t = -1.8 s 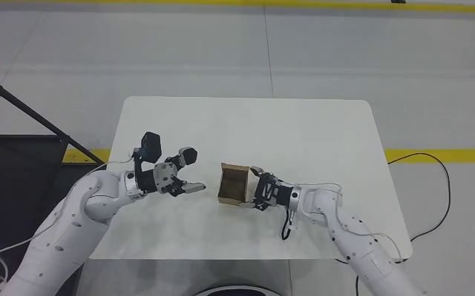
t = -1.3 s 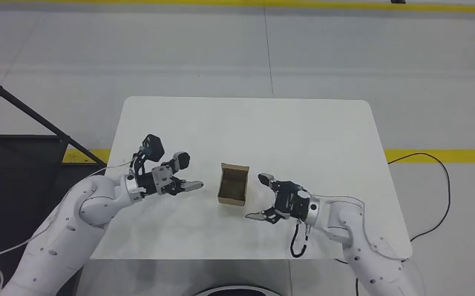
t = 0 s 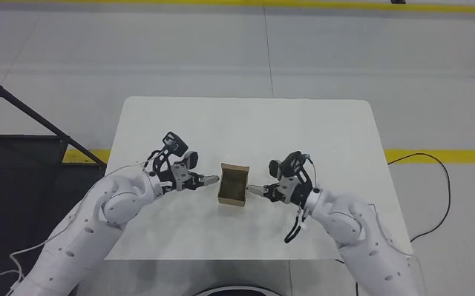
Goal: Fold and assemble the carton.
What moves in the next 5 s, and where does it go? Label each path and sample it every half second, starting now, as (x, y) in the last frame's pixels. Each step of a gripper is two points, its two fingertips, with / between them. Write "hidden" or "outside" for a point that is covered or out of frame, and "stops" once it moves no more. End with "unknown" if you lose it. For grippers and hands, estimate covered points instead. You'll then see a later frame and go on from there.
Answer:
robot's left gripper: (195, 155)/(219, 181) (194, 158)/(220, 182) (199, 158)/(226, 182) (202, 160)/(228, 185) (204, 161)/(231, 186) (206, 162)/(233, 187) (207, 163)/(234, 188) (207, 162)/(235, 187) (207, 163)/(235, 188) (208, 163)/(236, 188) (206, 159)/(231, 188)
robot's right gripper: (247, 191)/(271, 164) (250, 180)/(277, 164) (248, 181)/(277, 168) (243, 183)/(273, 169) (240, 183)/(271, 169) (239, 185)/(271, 169) (237, 187)/(269, 170) stops

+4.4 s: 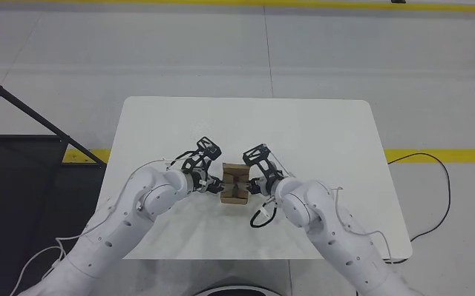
robot's left gripper: (207, 163)/(235, 189) (206, 160)/(232, 188) (207, 158)/(231, 188) (208, 158)/(230, 185) (214, 158)/(238, 183) (217, 159)/(241, 182) (218, 158)/(242, 181) (203, 159)/(226, 184) (205, 164)/(230, 186) (206, 164)/(234, 184) (207, 164)/(235, 185)
robot's right gripper: (237, 186)/(271, 167) (235, 186)/(267, 161) (234, 186)/(264, 159) (236, 183)/(263, 149) (240, 181)/(267, 147) (240, 181)/(267, 148) (239, 181)/(266, 148) (239, 186)/(265, 155) (238, 184)/(266, 155) (237, 185)/(266, 156) (235, 180)/(266, 150)

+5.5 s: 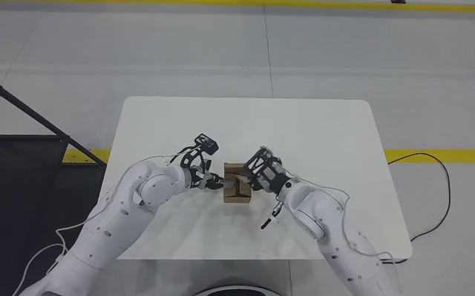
robot's right gripper: (235, 179)/(266, 148) (239, 170)/(254, 155) (242, 171)/(252, 159) (241, 173)/(253, 159) (241, 174)/(253, 160) (241, 173)/(254, 158) (241, 169)/(256, 154) (240, 171)/(255, 155) (240, 178)/(252, 161) (240, 182)/(248, 167) (240, 188)/(249, 170)

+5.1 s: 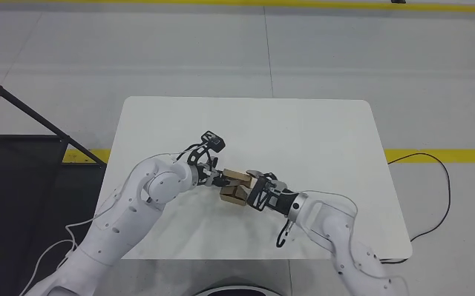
robot's left gripper: (214, 162)/(242, 183) (214, 161)/(242, 183) (209, 162)/(236, 186) (207, 164)/(231, 190) (200, 162)/(222, 188) (200, 160)/(220, 185) (201, 153)/(222, 179) (203, 153)/(223, 183) (207, 155)/(224, 190) (211, 154)/(227, 191) (211, 150)/(230, 184)
robot's right gripper: (239, 187)/(248, 170) (238, 191)/(247, 173) (238, 191)/(246, 175) (238, 184)/(246, 172) (238, 181)/(242, 176) (238, 184)/(240, 181) (239, 181)/(239, 181) (239, 184)/(239, 184) (241, 183)/(241, 183) (238, 188)/(244, 178) (234, 196)/(244, 176)

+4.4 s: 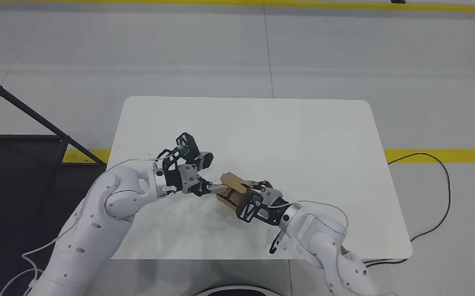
robot's left gripper: (210, 155)/(227, 192) (211, 151)/(229, 185) (210, 149)/(231, 182) (209, 150)/(231, 181) (208, 151)/(229, 183) (202, 153)/(224, 183) (198, 156)/(220, 185) (198, 157)/(220, 185) (199, 158)/(220, 186) stops
robot's right gripper: (240, 184)/(241, 182) (235, 194)/(246, 174) (234, 198)/(244, 179) (232, 202)/(242, 181) (229, 206)/(238, 184) (225, 207)/(233, 184) (222, 206)/(230, 183) (221, 206)/(228, 184) stops

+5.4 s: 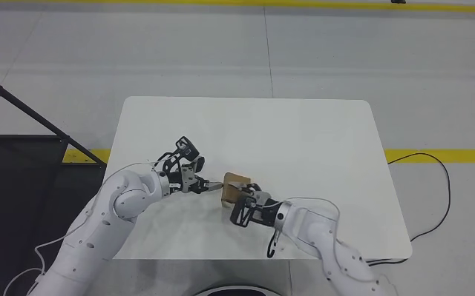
robot's left gripper: (202, 160)/(223, 188) (203, 157)/(224, 186) (197, 151)/(219, 179) (201, 153)/(223, 182) (203, 154)/(225, 182) (203, 156)/(225, 184) (204, 155)/(225, 183) (206, 157)/(227, 185) stops
robot's right gripper: (223, 204)/(232, 180) (229, 196)/(247, 166) (229, 189)/(243, 167) (228, 189)/(242, 167) (227, 189)/(240, 167) (227, 188)/(240, 167) (234, 189)/(247, 169) (231, 188)/(245, 167) (231, 187)/(244, 167) (235, 186)/(248, 167) (239, 187)/(252, 168)

